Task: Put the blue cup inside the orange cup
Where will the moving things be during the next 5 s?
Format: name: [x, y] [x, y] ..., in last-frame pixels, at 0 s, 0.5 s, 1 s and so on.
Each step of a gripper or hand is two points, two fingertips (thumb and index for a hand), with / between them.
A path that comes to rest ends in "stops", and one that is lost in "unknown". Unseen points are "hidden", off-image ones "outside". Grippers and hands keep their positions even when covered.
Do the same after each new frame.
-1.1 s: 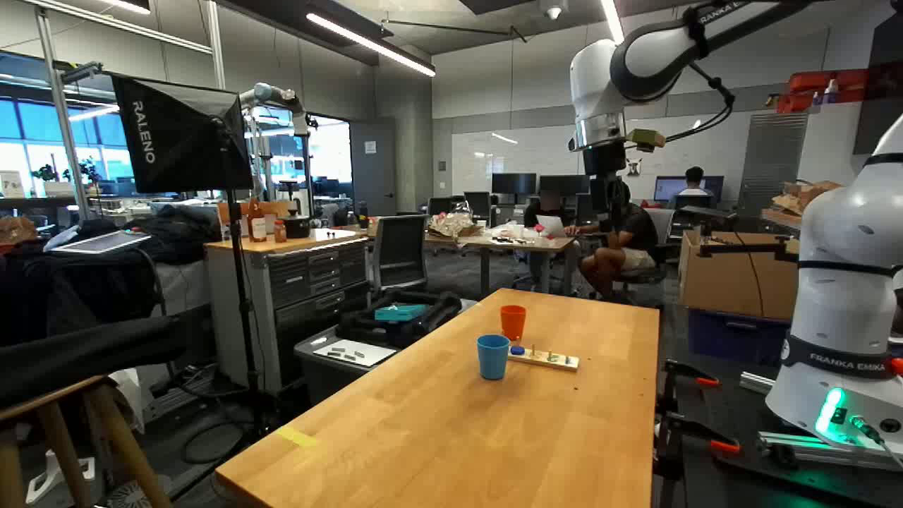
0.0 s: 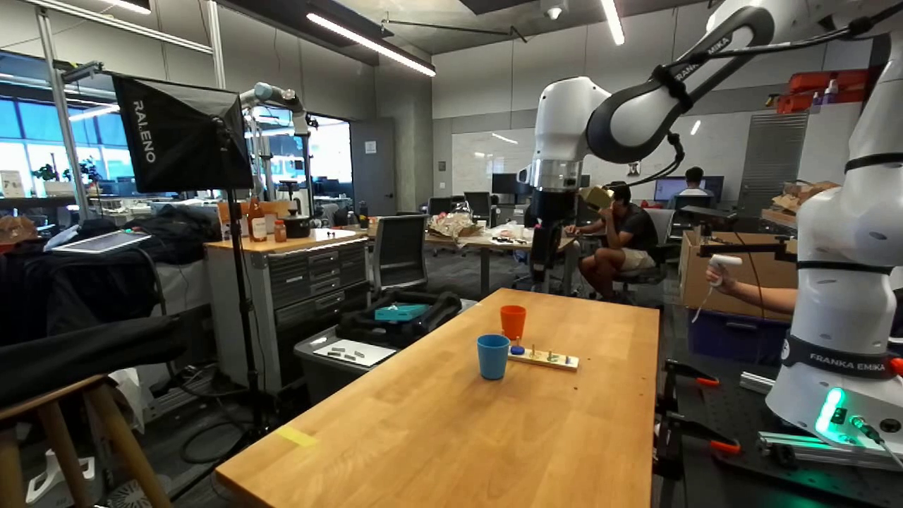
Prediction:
blue cup: [492, 357] [492, 357] [492, 357] [494, 357] [493, 357] [486, 349] [472, 331] [480, 283] [494, 277] [508, 282] [514, 289]
human hand: [715, 261]/[708, 270] [703, 275]/[695, 283] [692, 289]/[682, 296] [690, 295]/[679, 303] [692, 297]/[681, 305] [700, 287]/[691, 295] [716, 264]/[707, 271] [735, 274]/[727, 281] [734, 286]/[726, 293] [727, 297]/[719, 305] [725, 305]/[717, 312]
gripper: [548, 268]/[540, 281] [507, 295]/[493, 311] [503, 327]/[490, 348] [494, 340]/[480, 362] [487, 350]/[479, 363] [484, 356]/[483, 358] [466, 336]/[465, 337] [469, 277]/[467, 278] [492, 264]/[491, 265] [501, 280]/[500, 281] [504, 289]/[503, 289]

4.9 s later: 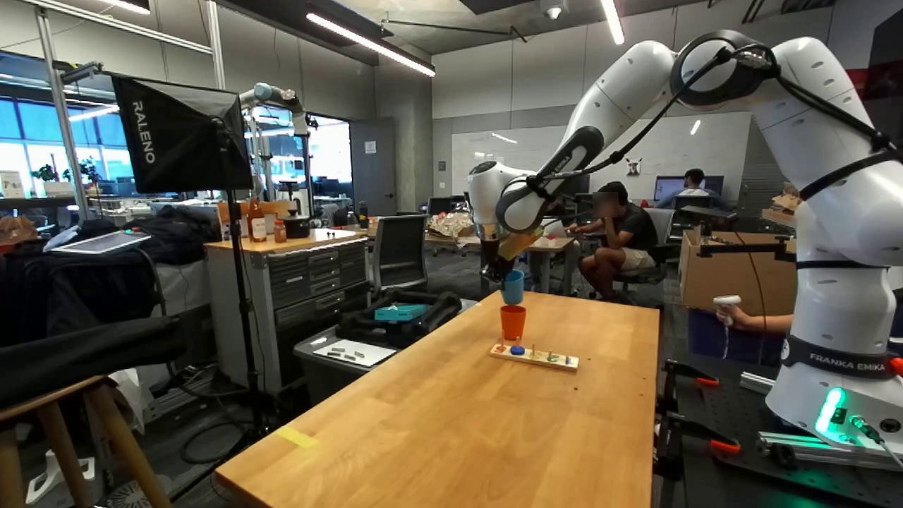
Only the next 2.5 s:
blue cup: [514, 288] [516, 296] [513, 315] stops
human hand: [725, 305]/[717, 312] [724, 304]/[717, 311] [727, 292]/[719, 301] [736, 271]/[727, 279] [743, 258]/[735, 265] [745, 254]/[738, 261]
gripper: [503, 288]/[502, 288] [508, 297]/[507, 298] [512, 294]/[501, 303] [503, 276]/[482, 288] [494, 250]/[472, 255] [492, 231]/[474, 232]

